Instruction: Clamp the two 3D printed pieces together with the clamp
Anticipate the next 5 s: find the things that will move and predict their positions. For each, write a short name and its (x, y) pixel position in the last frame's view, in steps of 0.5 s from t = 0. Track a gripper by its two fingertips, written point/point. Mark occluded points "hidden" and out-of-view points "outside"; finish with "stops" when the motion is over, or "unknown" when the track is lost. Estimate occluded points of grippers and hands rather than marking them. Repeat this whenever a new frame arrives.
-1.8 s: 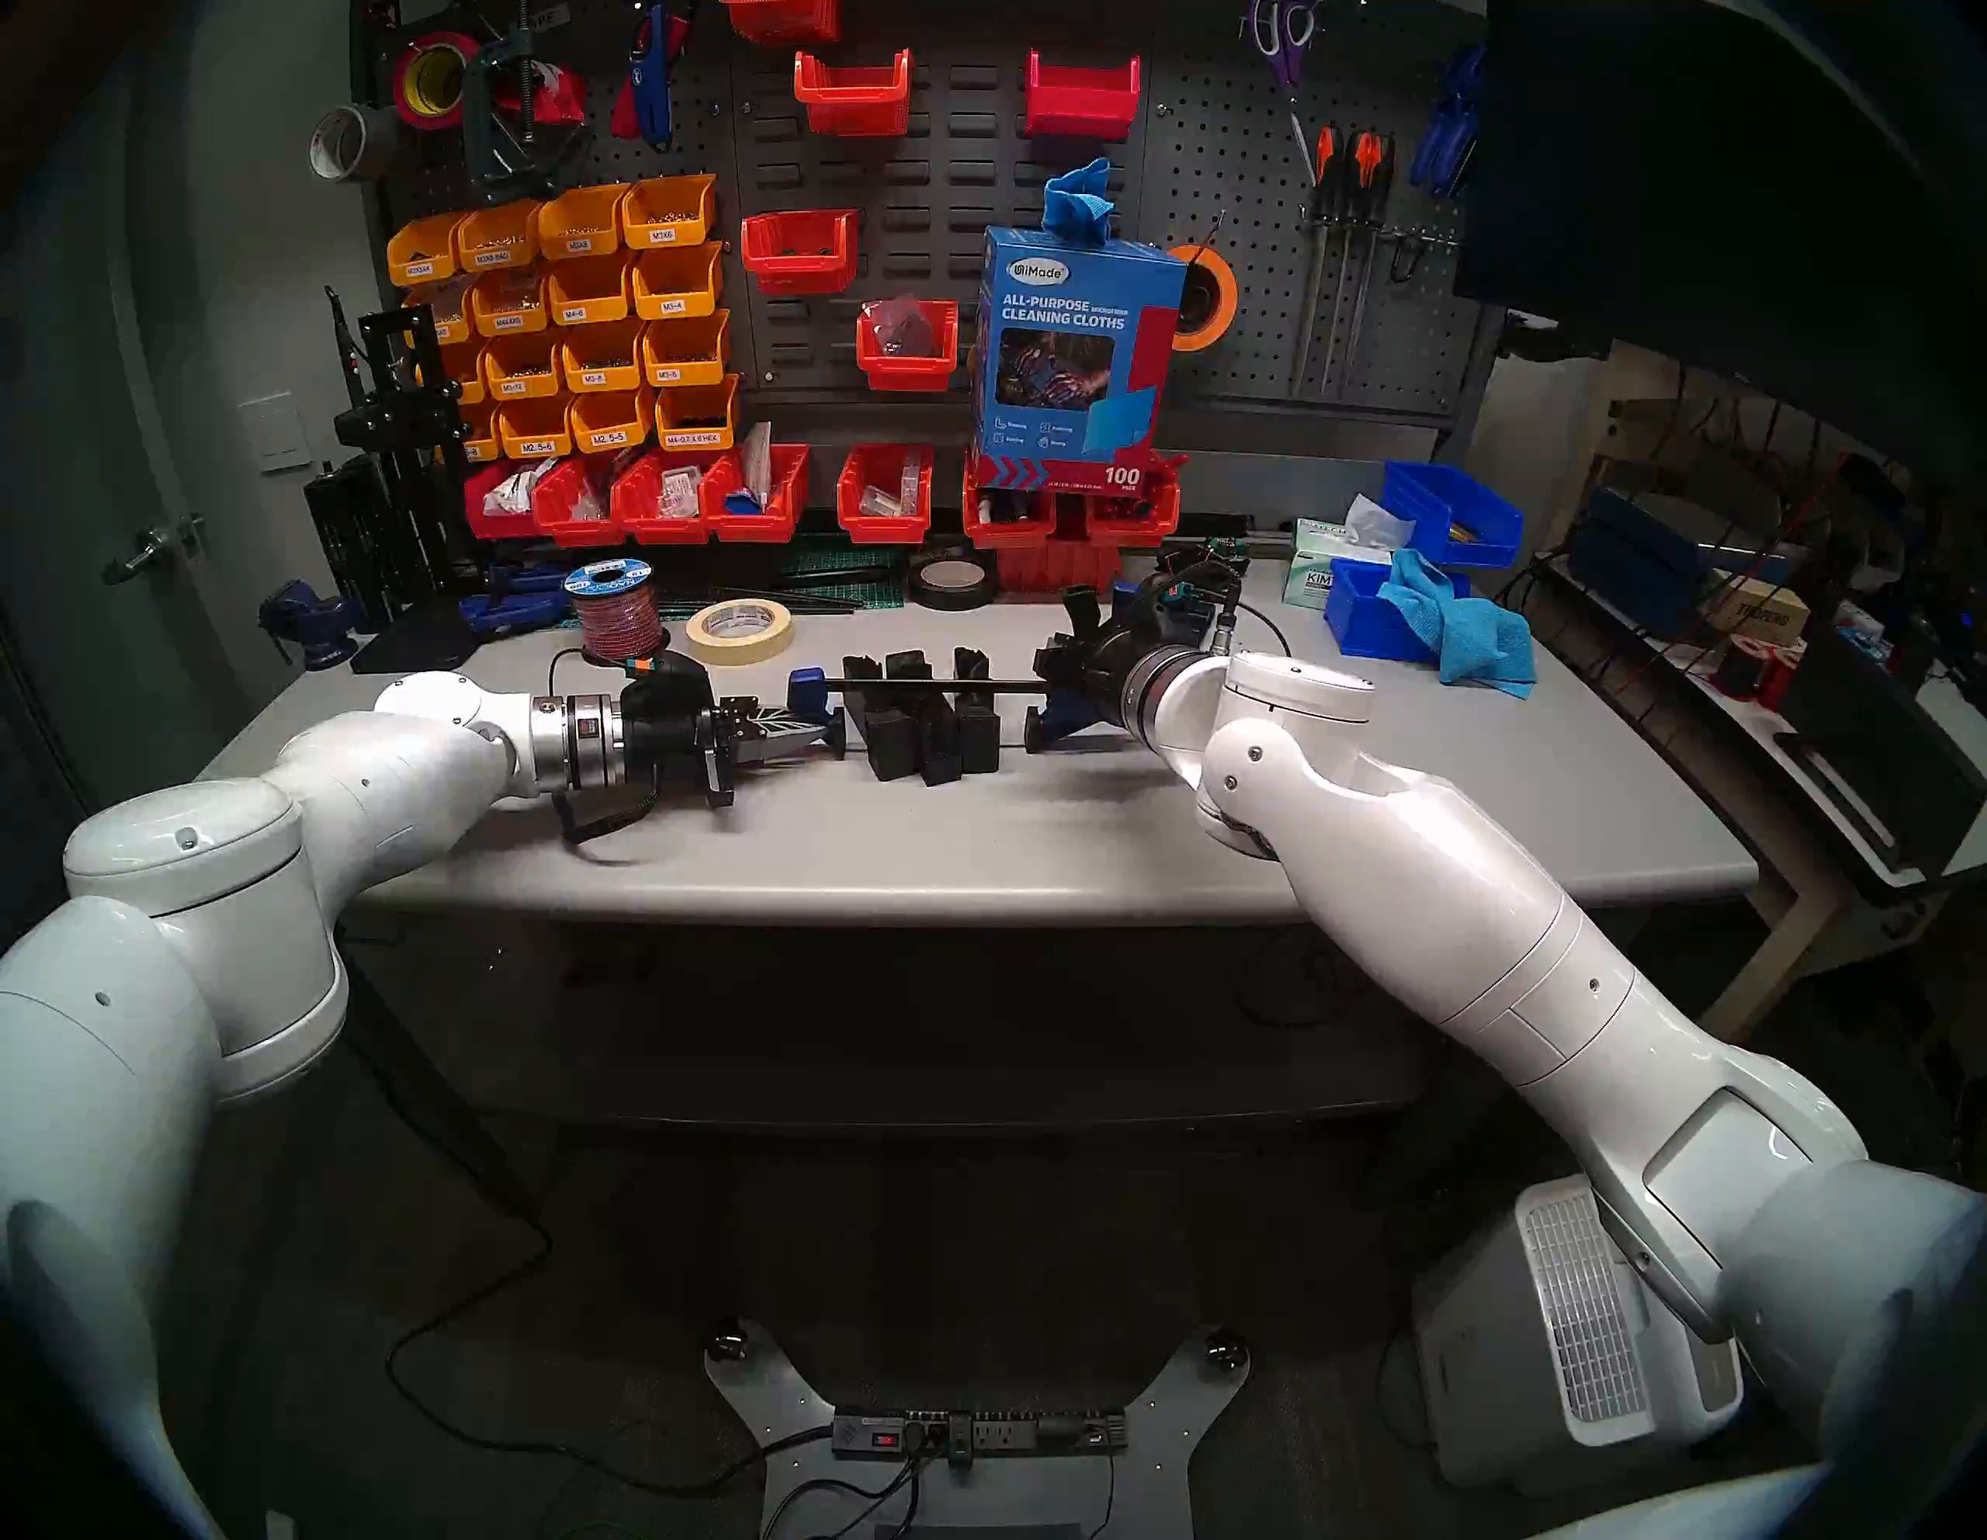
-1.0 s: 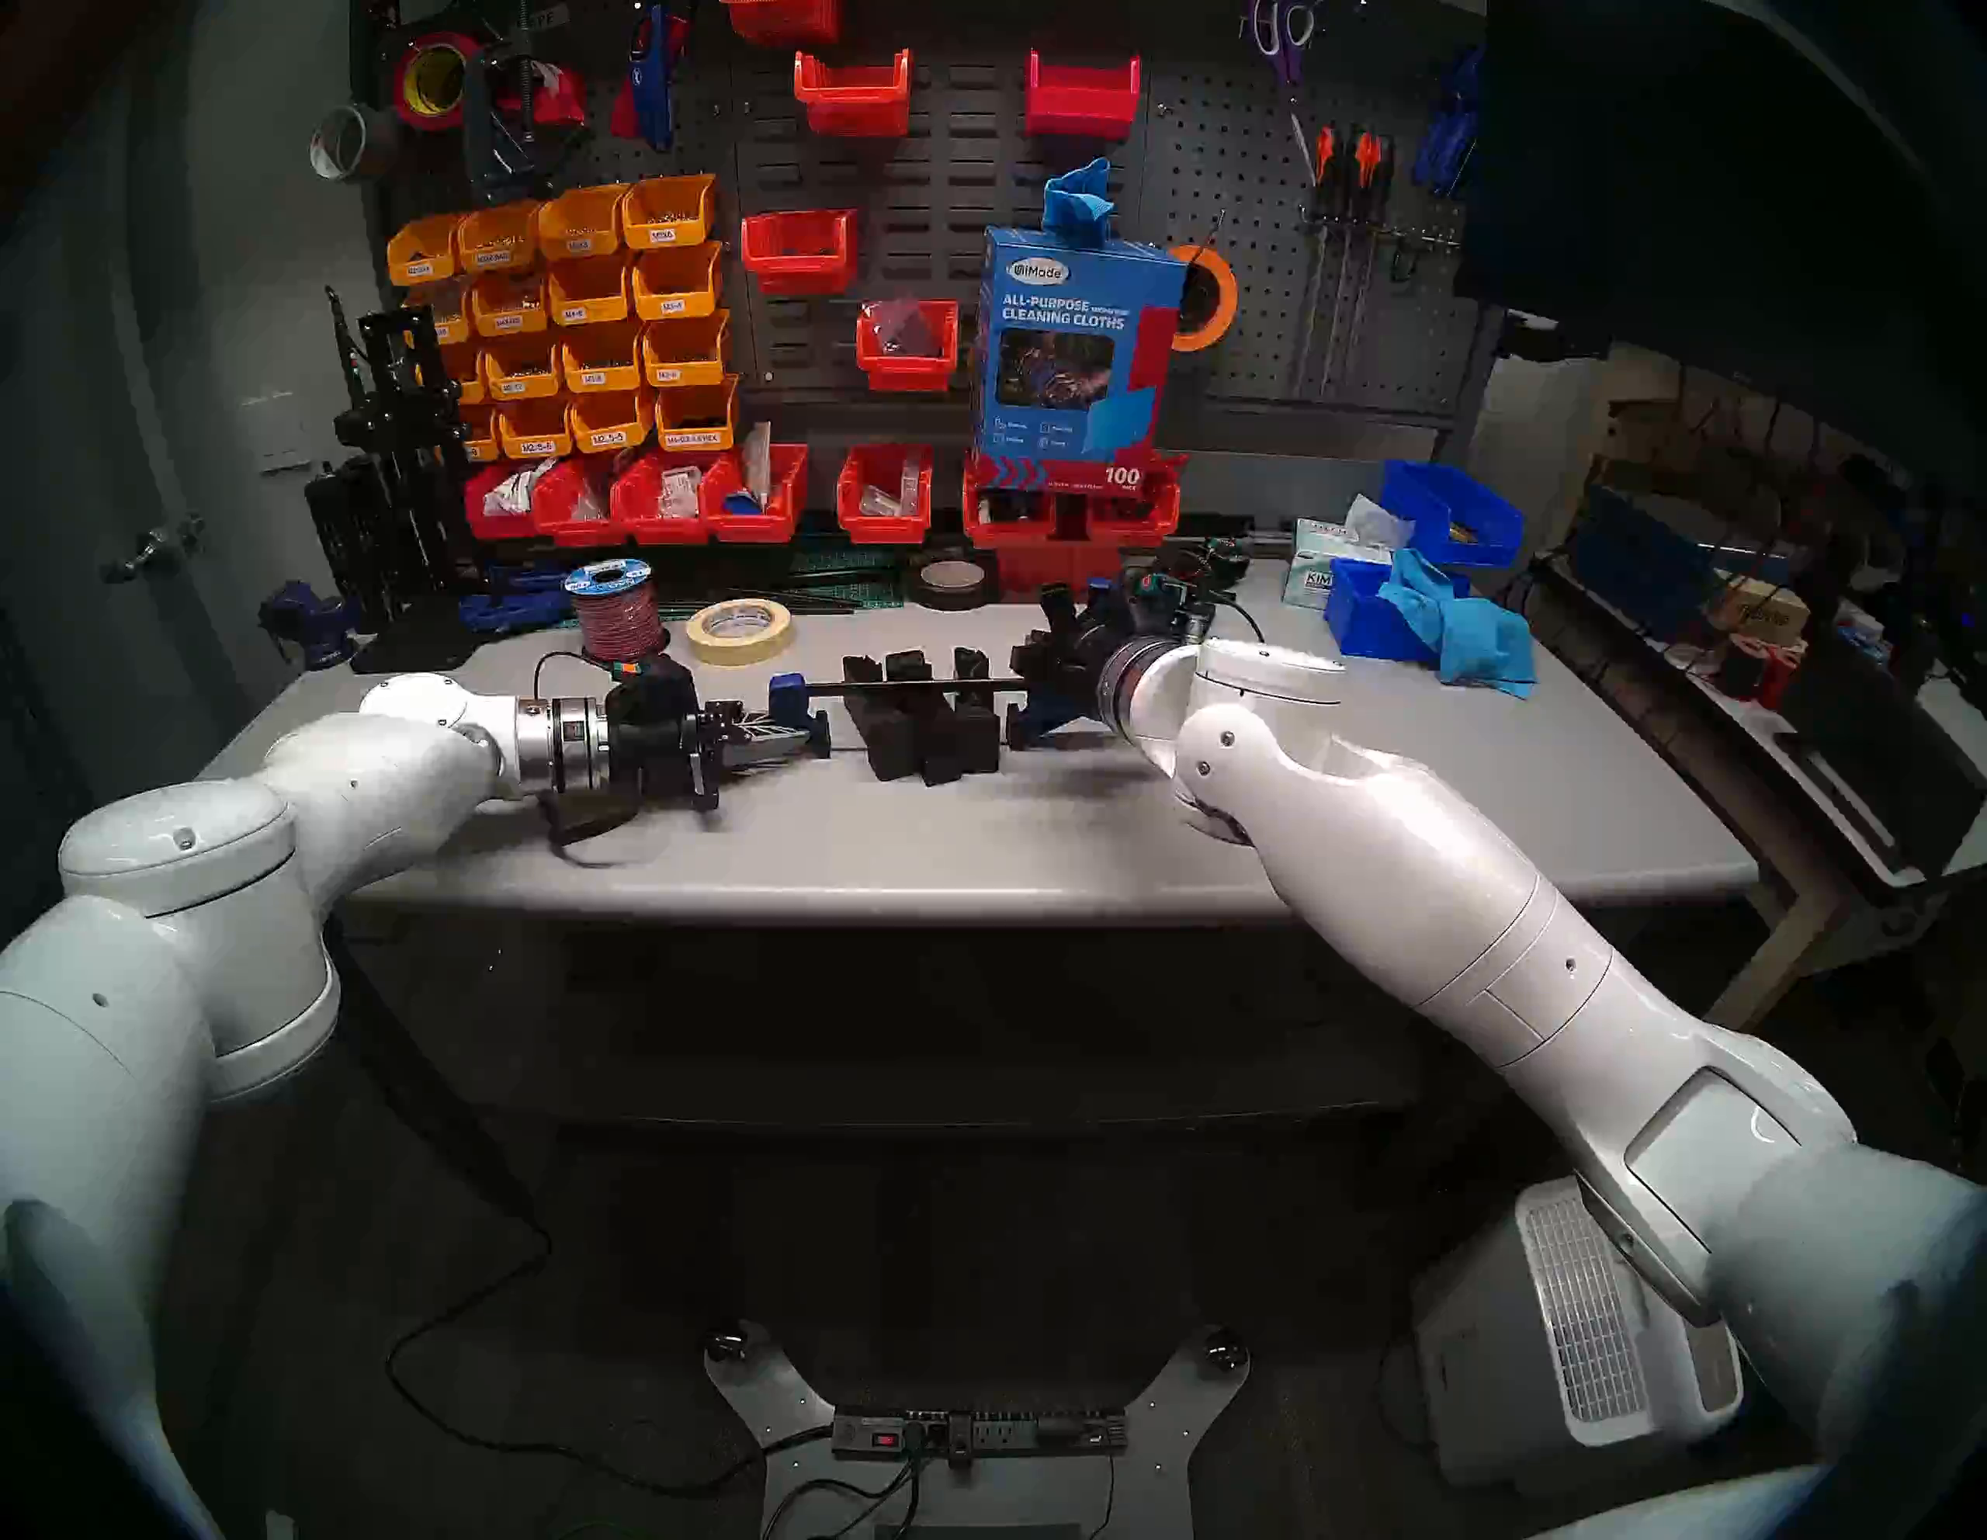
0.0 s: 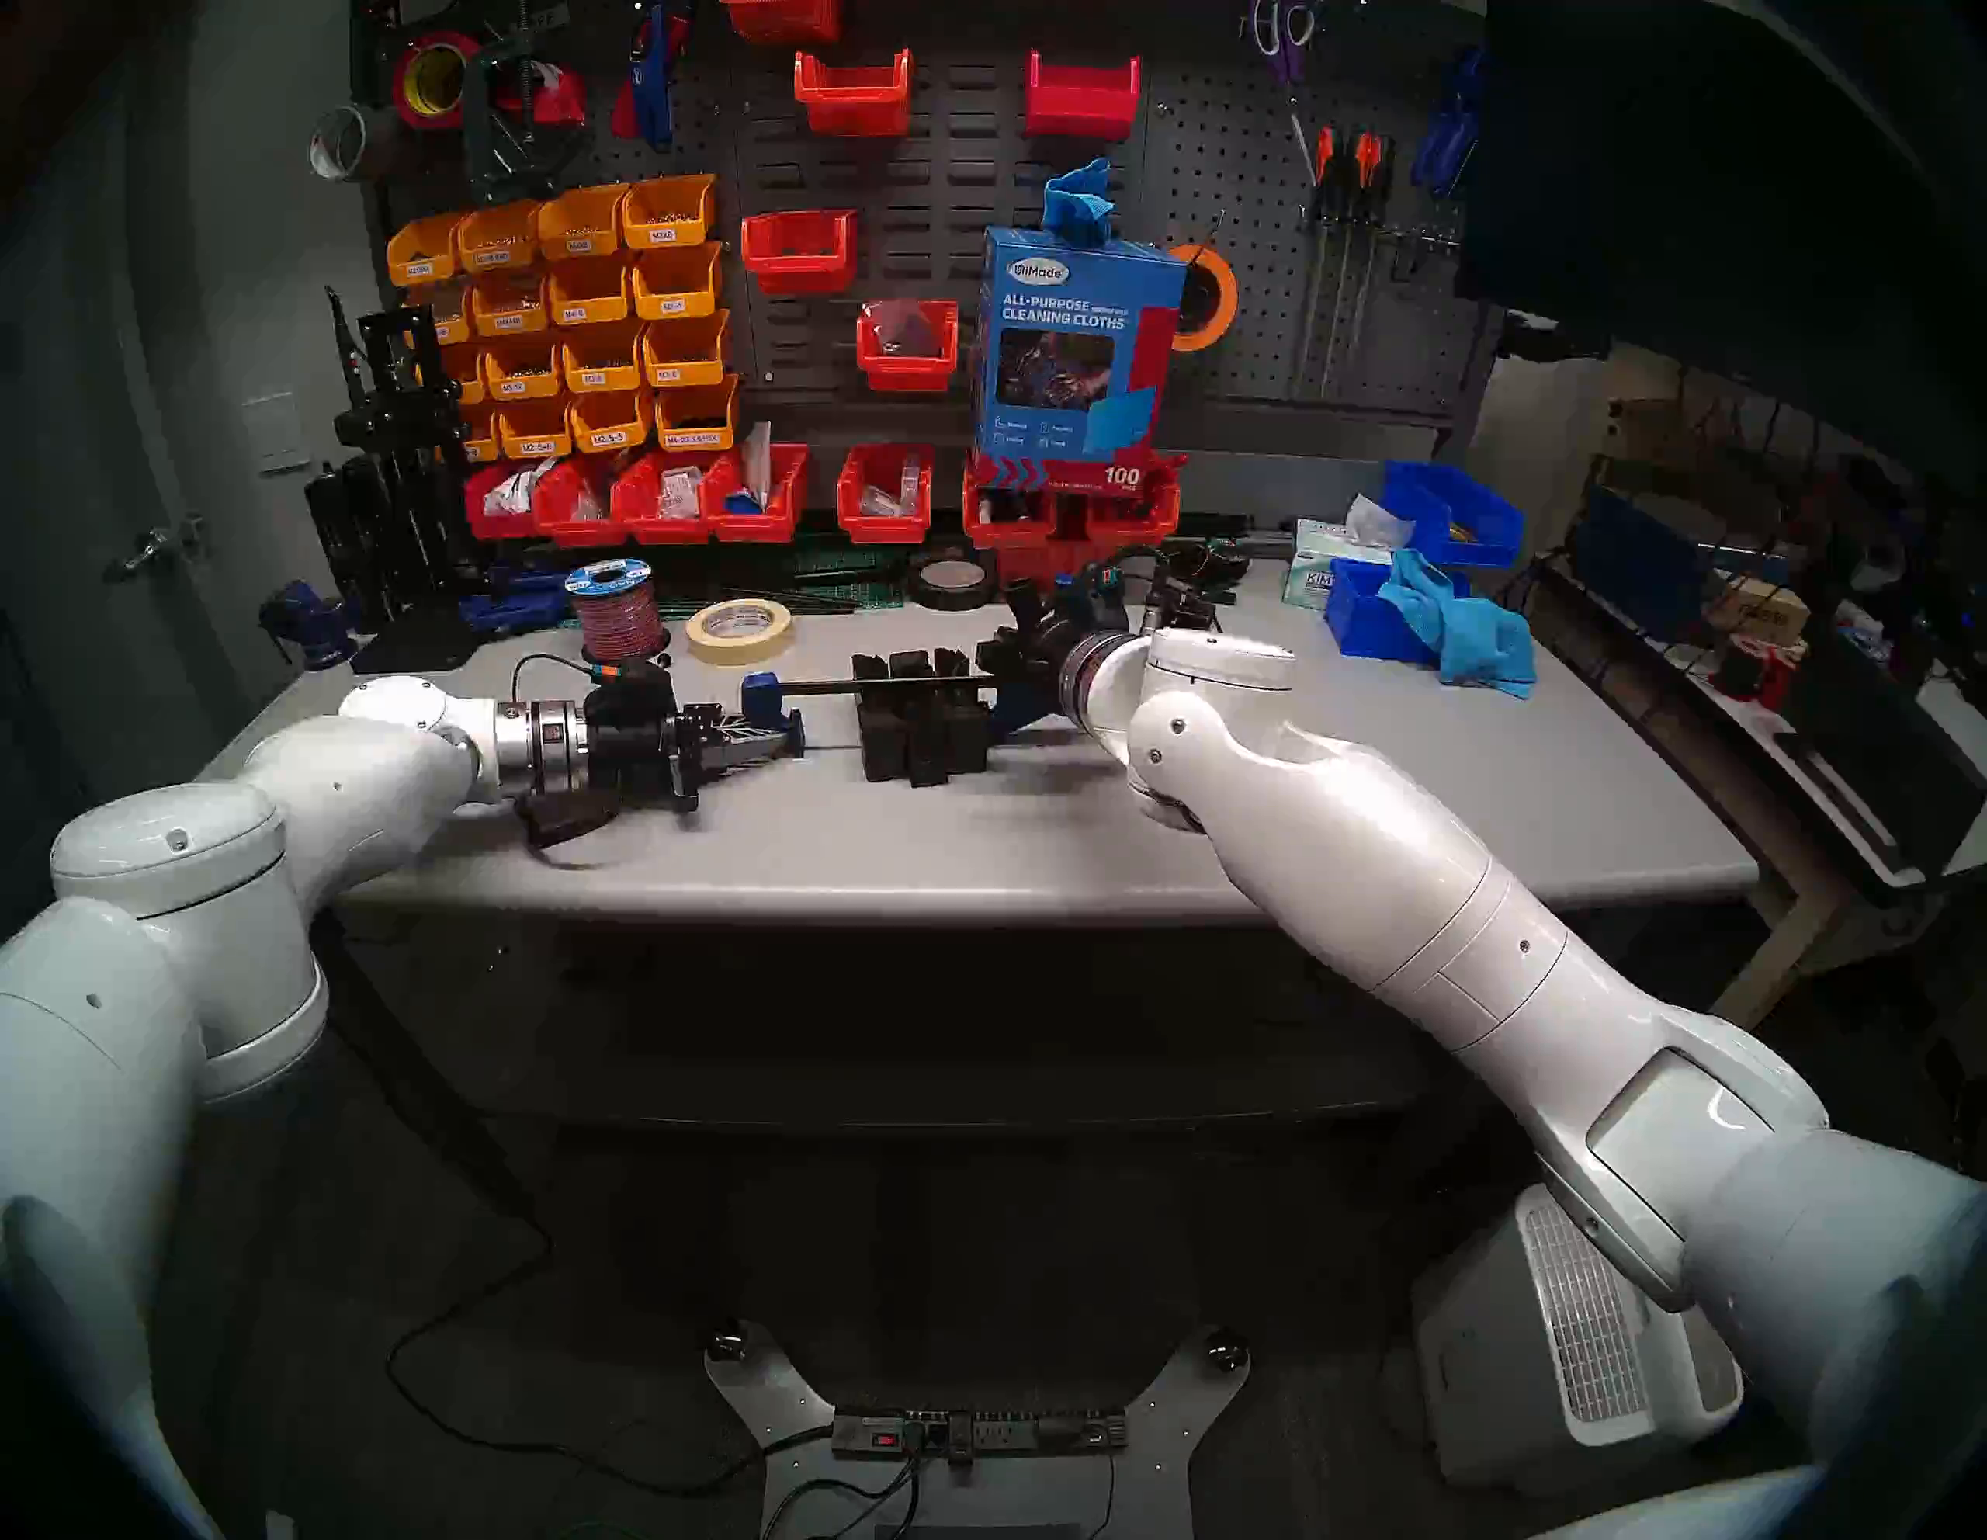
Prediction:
blue and black bar clamp: (928, 702) (923, 699) (917, 699) (908, 696) (904, 695) stops
black 3D printed piece: (891, 714) (878, 717) (863, 717) (848, 717) (827, 717) (804, 717) stops
black 3D printed piece: (950, 717) (932, 717) (916, 717) (900, 717) (881, 717) (860, 717) (849, 717) stops
robot's right gripper: (1064, 654)/(1015, 648) (1048, 653)/(998, 647) (1034, 652)/(984, 645) (1017, 652)/(967, 644) (998, 652)/(948, 644) (977, 653)/(926, 644) (963, 653)/(911, 643) (957, 651)/(905, 642) (955, 651)/(903, 641) (957, 651)/(868, 631) (958, 651)/(869, 631)

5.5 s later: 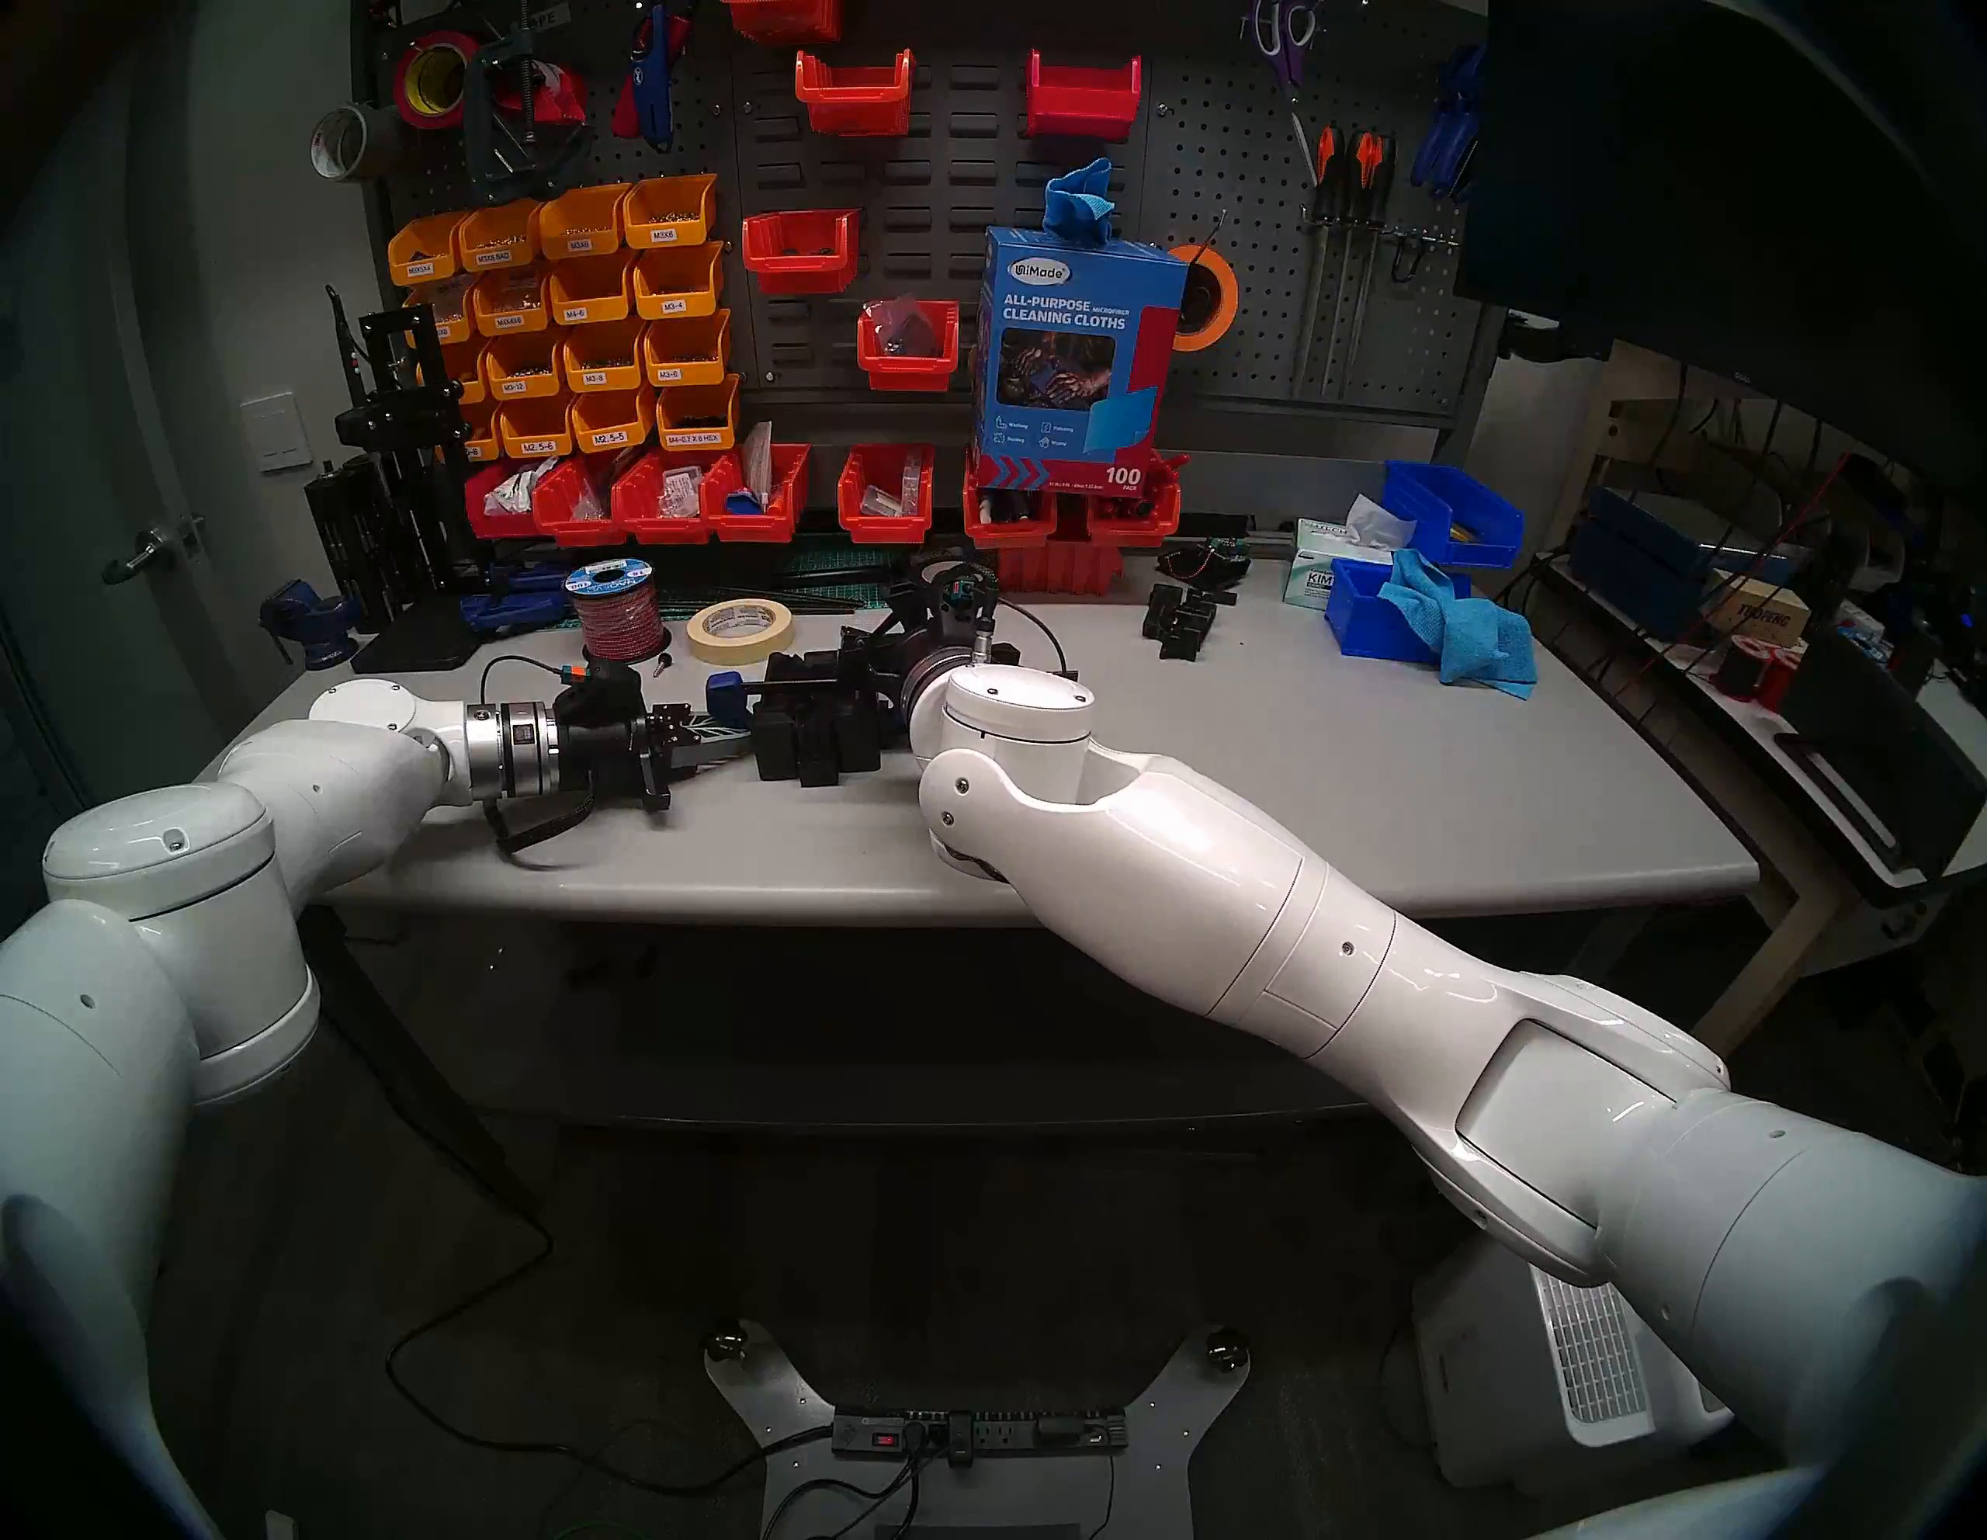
blue and black bar clamp: (891, 699) (900, 700) (914, 700) (931, 696) (943, 704) (954, 709) (961, 701) (965, 700) (969, 710) stops
black 3D printed piece: (789, 717) (797, 717) (812, 718) (831, 720) (840, 722) (848, 722) (856, 720) stops
black 3D printed piece: (841, 717) (850, 717) (865, 718) (884, 720) (893, 722) (901, 723) (909, 722) stops
robot's left gripper: (710, 730)/(710, 732) (715, 729)/(716, 731) (734, 730)/(735, 732) (750, 731)/(751, 733) (757, 729)/(758, 731) (764, 727)/(765, 729) (774, 726)/(775, 728) stops
robot's right gripper: (963, 657)/(871, 649) (970, 665)/(876, 668) (985, 642)/(890, 653) (1001, 616)/(905, 630) (1030, 633)/(934, 640) (1041, 590)/(942, 596) (1042, 537)/(940, 546) (1043, 539)/(944, 548) (1107, 578)/(1010, 580) (1165, 537)/(1062, 534) (1184, 527)/(1079, 522)

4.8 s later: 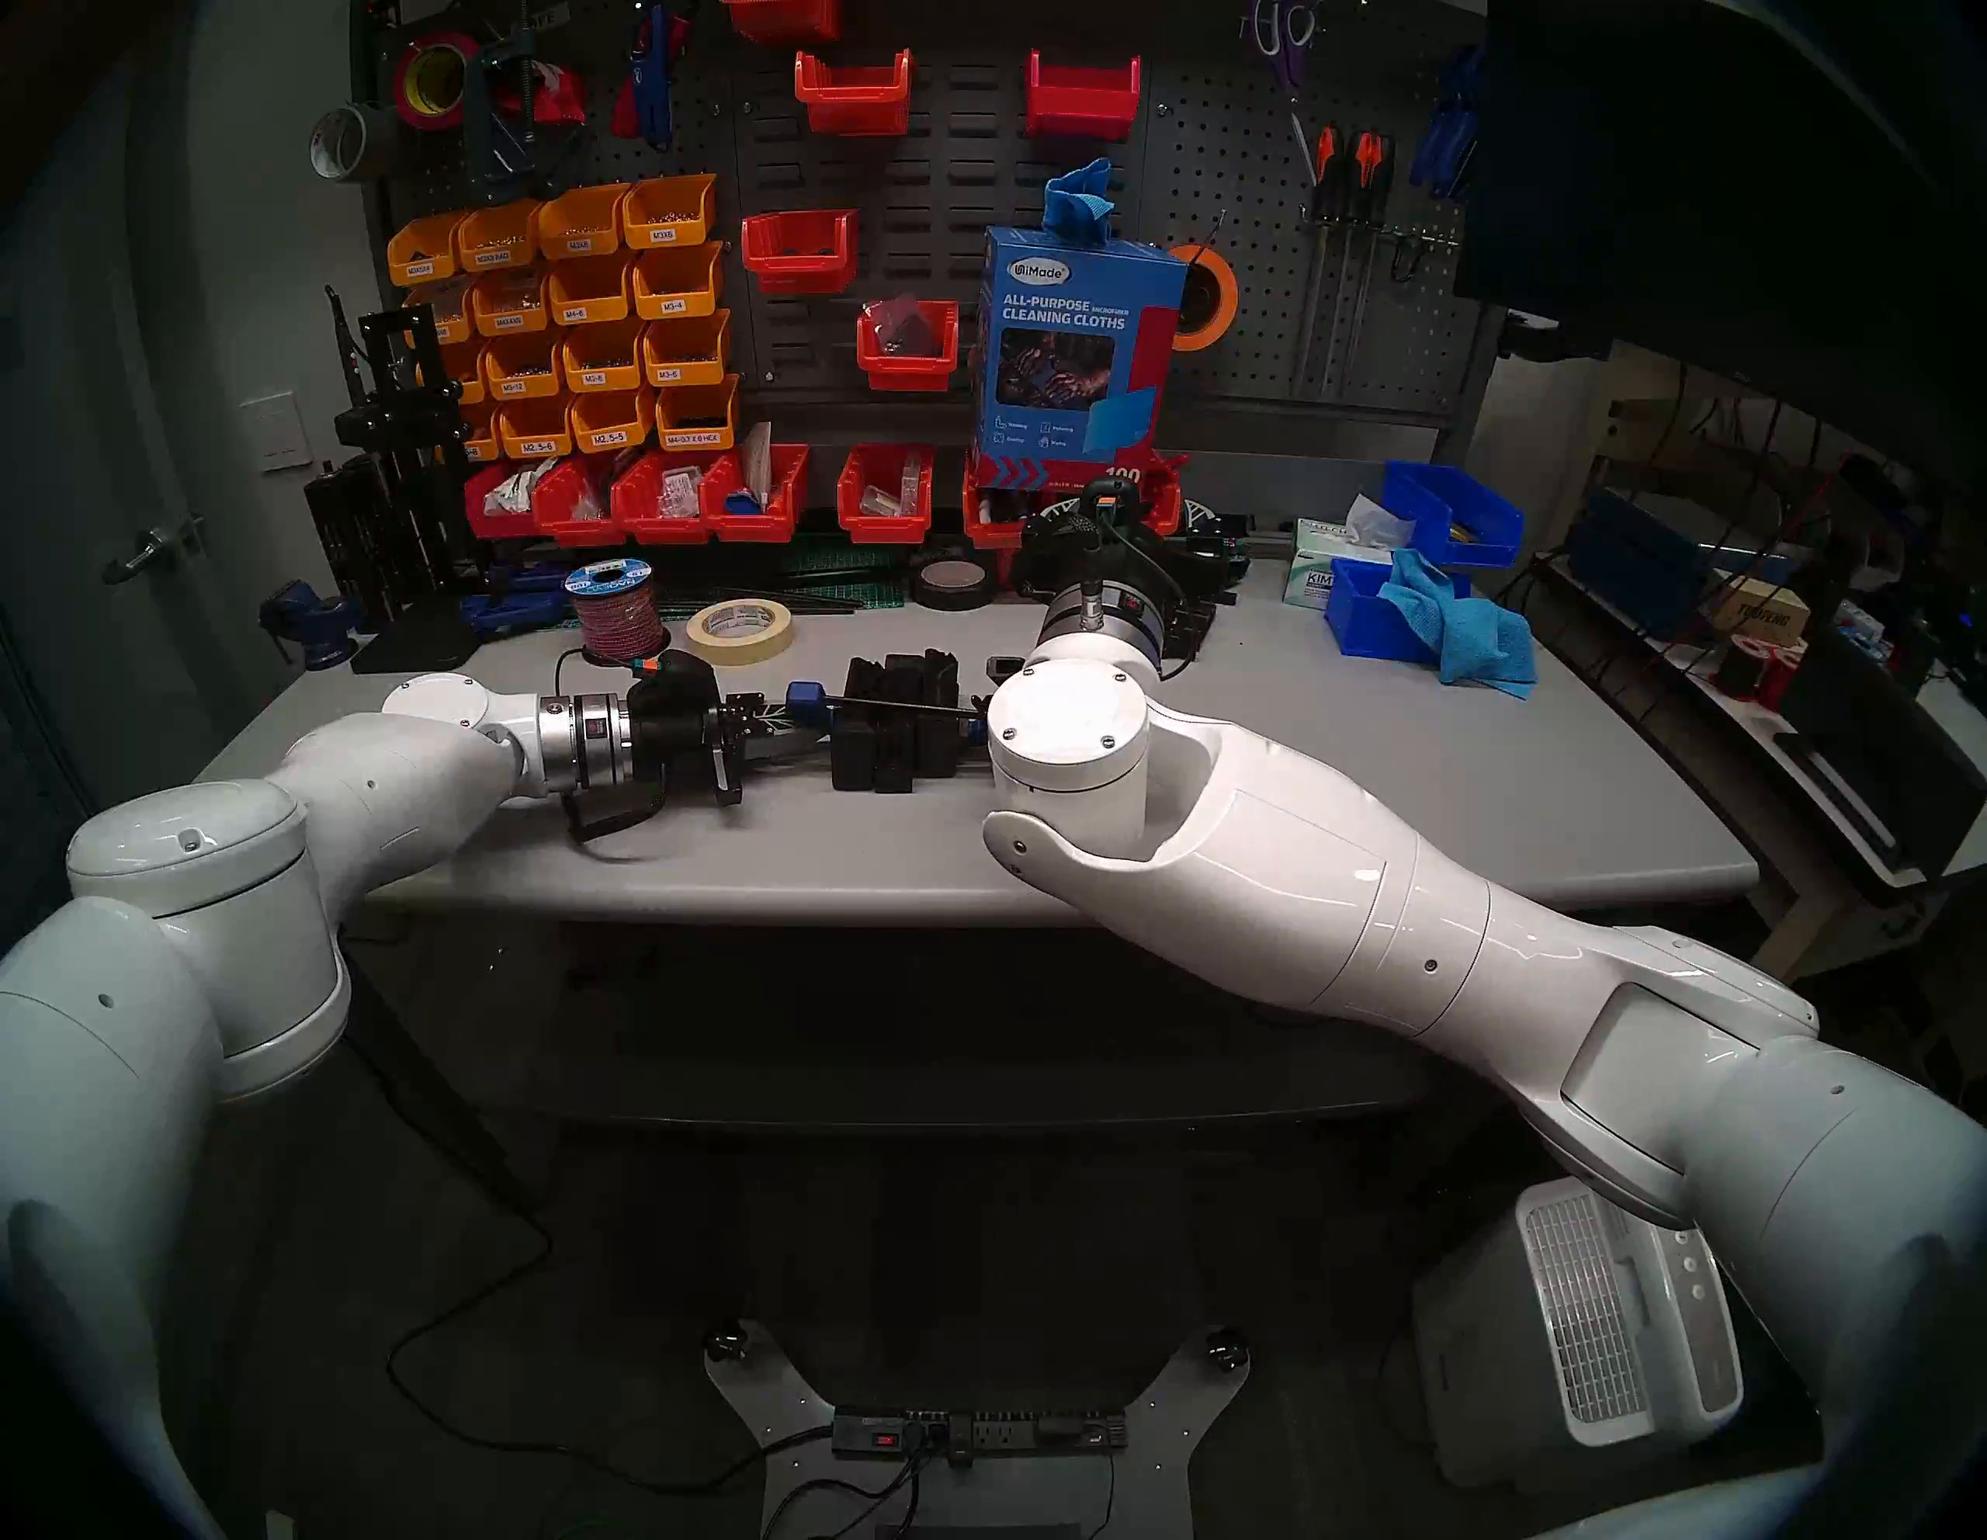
robot's left gripper: (782, 720)/(783, 722) (781, 719)/(782, 721) (767, 719)/(768, 721) (737, 717)/(742, 732) (733, 698)/(750, 761) (719, 665)/(736, 728) (682, 585)/(701, 649) (598, 490)/(623, 552) (564, 463)/(589, 525) stops
robot's right gripper: (1180, 529)/(1075, 524) (1186, 527)/(1079, 523) (1182, 541)/(1075, 537) (1177, 548)/(1070, 545) (1179, 553)/(1072, 550) (1192, 543)/(1083, 539) (1240, 495)/(1126, 488) (1327, 447)/(1204, 434) (1405, 436)/(1273, 419) (1433, 449)/(1300, 429) (1437, 455)/(1305, 435)

